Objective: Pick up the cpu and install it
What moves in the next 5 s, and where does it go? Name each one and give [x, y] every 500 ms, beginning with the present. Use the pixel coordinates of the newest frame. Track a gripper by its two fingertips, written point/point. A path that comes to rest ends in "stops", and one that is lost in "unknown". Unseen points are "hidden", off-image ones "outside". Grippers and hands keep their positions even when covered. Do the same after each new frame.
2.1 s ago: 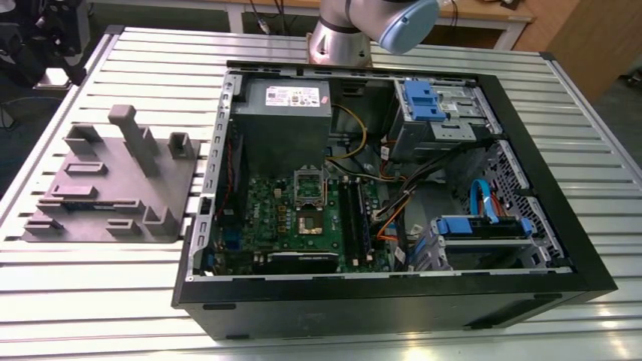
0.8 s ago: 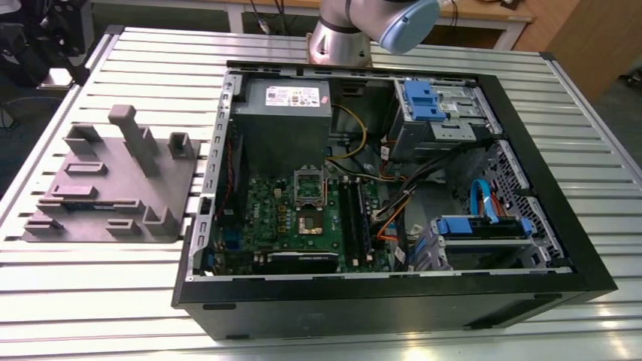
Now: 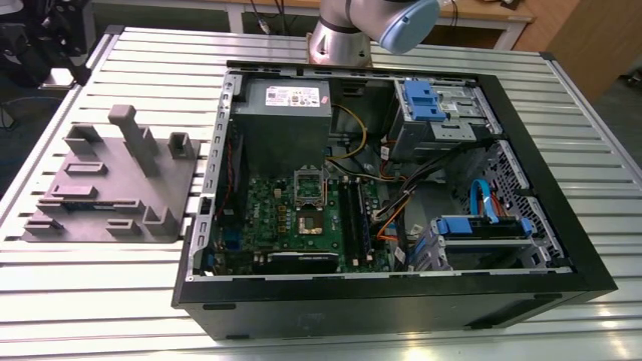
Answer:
gripper: [85, 86]/[52, 85] [86, 86]/[53, 85] [89, 86]/[55, 85] [91, 86]/[58, 85] [92, 86]/[59, 85] [92, 85]/[59, 85] [91, 84]/[58, 83] [91, 83]/[57, 82] [90, 82]/[57, 82] [94, 82]/[60, 82] [98, 82]/[64, 82]

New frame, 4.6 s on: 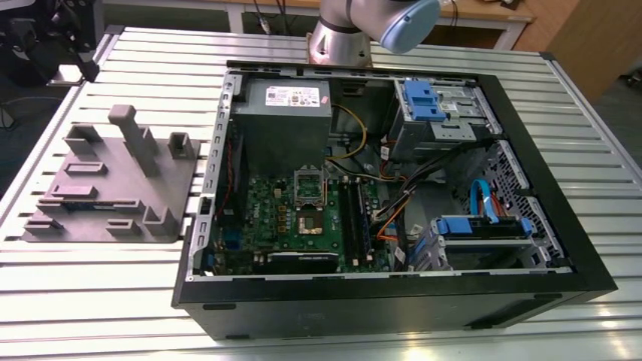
square silver CPU: [68, 75] [70, 75] [72, 75] [74, 75] [75, 75] [77, 75] [79, 75] [81, 75] [83, 76] stops
gripper: [95, 82]/[61, 82] [98, 82]/[65, 82] [99, 82]/[66, 82] [100, 82]/[66, 82] [101, 82]/[67, 82] [103, 82]/[70, 82] [105, 82]/[71, 82] [106, 82]/[72, 82] [106, 82]/[72, 82] [108, 82]/[75, 82] [112, 83]/[78, 83]

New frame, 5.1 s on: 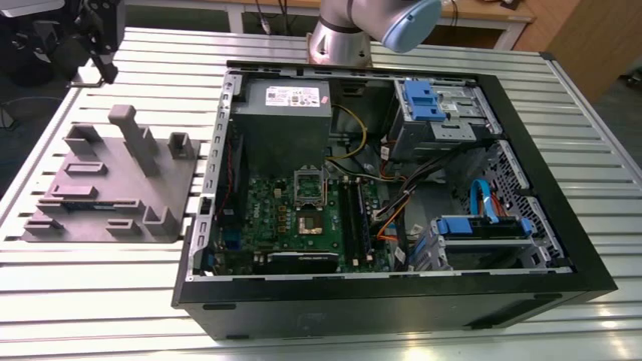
square silver CPU: [87, 76] [90, 77] [93, 77] [94, 77] [97, 78] [99, 78] [101, 78] [104, 78] [106, 78] [110, 79] [112, 79]
gripper: [112, 84]/[78, 83] [115, 85]/[82, 84] [116, 85]/[83, 84] [118, 85]/[85, 84] [121, 85]/[88, 84] [124, 85]/[91, 84] [126, 85]/[93, 84] [128, 85]/[95, 84] [131, 85]/[97, 84] [134, 85]/[101, 84] [137, 85]/[104, 85]

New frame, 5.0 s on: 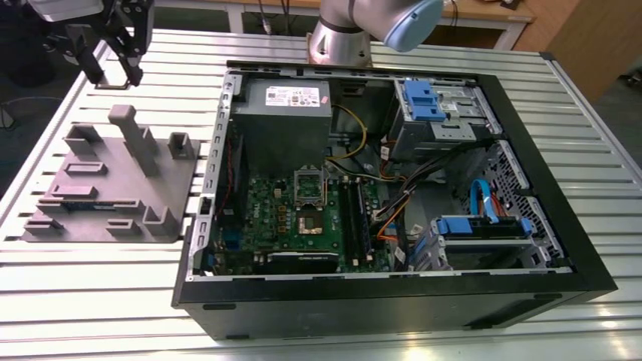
square silver CPU: [112, 79] [116, 79] [119, 79] [123, 79] [130, 80] [135, 81] [139, 82] [143, 83] [149, 84] [154, 84] [159, 84]
gripper: [137, 85]/[104, 85] [140, 85]/[107, 85] [142, 85]/[109, 85] [146, 86]/[113, 85] [154, 86]/[121, 85] [159, 87]/[126, 86] [162, 88]/[129, 87] [165, 89]/[133, 88] [172, 89]/[139, 88] [177, 89]/[145, 88] [181, 89]/[149, 88]

